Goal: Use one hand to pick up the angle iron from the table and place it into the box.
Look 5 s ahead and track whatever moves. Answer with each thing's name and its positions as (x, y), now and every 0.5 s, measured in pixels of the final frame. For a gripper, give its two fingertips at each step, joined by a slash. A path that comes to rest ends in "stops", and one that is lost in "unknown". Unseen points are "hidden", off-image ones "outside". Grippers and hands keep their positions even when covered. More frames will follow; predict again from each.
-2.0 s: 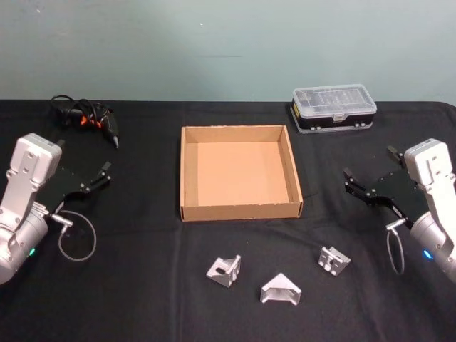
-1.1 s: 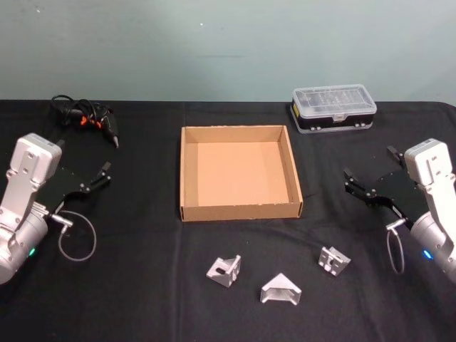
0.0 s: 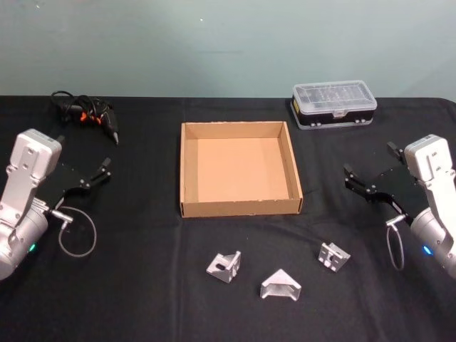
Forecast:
silver angle bracket: (334, 259) (334, 259) (334, 259) (334, 259) (334, 259) (334, 259) (334, 259) (334, 256) (336, 256) (331, 240) (316, 200)
robot's right gripper: (348, 170)/(389, 148) (355, 166)/(397, 145) (369, 171)/(411, 149) (359, 214)/(395, 188) (336, 259)/(368, 231) (320, 267)/(351, 238) (316, 266)/(347, 238) (320, 262)/(344, 242) (331, 260)/(340, 252) (337, 251)/(341, 248) (332, 200)/(336, 197)

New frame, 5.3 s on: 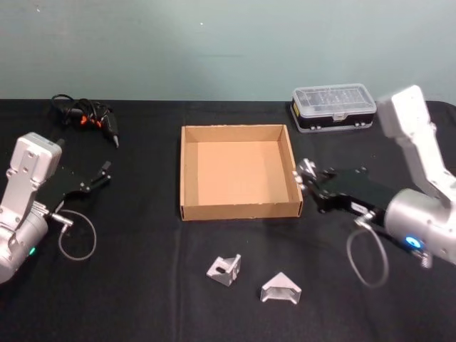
silver angle bracket: (307, 175) (288, 162) (273, 154) (270, 166) (267, 179) stops
robot's right gripper: (305, 174)/(310, 172) (272, 155)/(277, 153) (267, 156)/(271, 154) (268, 168)/(272, 166) (263, 174)/(275, 166) (264, 168)/(292, 152) (294, 184)/(330, 161) (310, 231)/(343, 200) (315, 278)/(346, 243) (301, 313)/(329, 274) (288, 311)/(316, 274)

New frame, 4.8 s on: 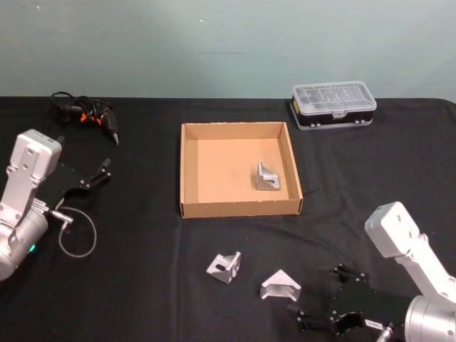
silver angle bracket: (281, 288) (281, 288) (281, 288) (281, 288) (281, 286) (281, 281) (287, 222) (255, 181) (235, 169) (226, 168) (224, 173)
robot's right gripper: (292, 312)/(321, 274) (283, 309)/(312, 272) (279, 308)/(308, 272) (281, 303)/(303, 277) (289, 297)/(298, 287) (295, 287)/(298, 284) (301, 229)/(305, 226) (265, 182)/(268, 179) (242, 170)/(245, 168) (236, 170)/(239, 168) (236, 173)/(238, 170)

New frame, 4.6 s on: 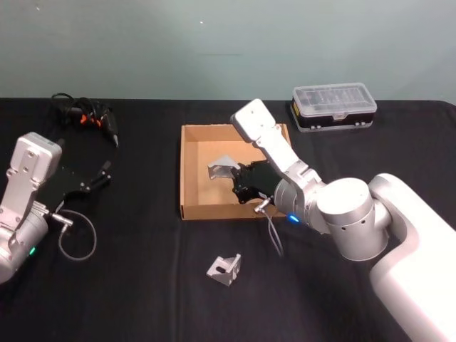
silver angle bracket: (224, 168) (224, 175) (226, 184) stops
robot's right gripper: (236, 170)/(239, 168) (235, 174)/(238, 172) (229, 175)/(245, 163) (231, 171)/(264, 146) (242, 188)/(276, 157) (252, 231)/(285, 196) (253, 282)/(283, 242) (245, 303)/(274, 262) (233, 298)/(261, 258) (225, 283)/(254, 245) (218, 281)/(247, 243)

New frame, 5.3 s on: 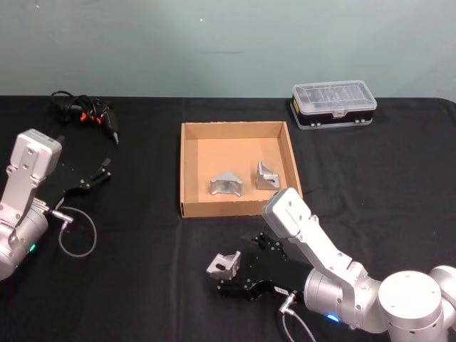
silver angle bracket: (224, 269) (225, 268) (225, 266) (248, 219) (271, 172) (267, 146) (249, 141) (241, 145) (241, 153) (242, 157) hidden
robot's right gripper: (215, 280)/(244, 242) (215, 281)/(239, 249) (221, 273)/(234, 255) (226, 254)/(240, 238) (267, 171)/(284, 158) (263, 142)/(281, 131) (240, 139)/(257, 129) (232, 147)/(248, 138) (232, 154)/(247, 146) (232, 158)/(253, 147) (231, 151)/(267, 130)

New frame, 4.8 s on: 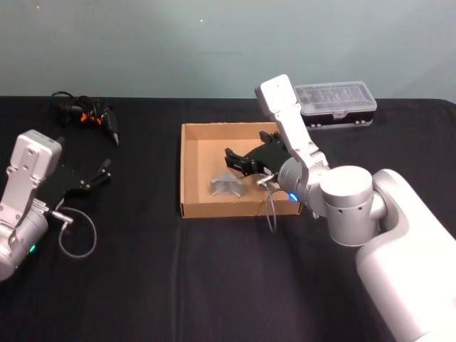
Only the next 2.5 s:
robot's right gripper: (229, 154)/(260, 138) (240, 145)/(278, 121) (280, 130)/(325, 104) (301, 137)/(347, 113) stops

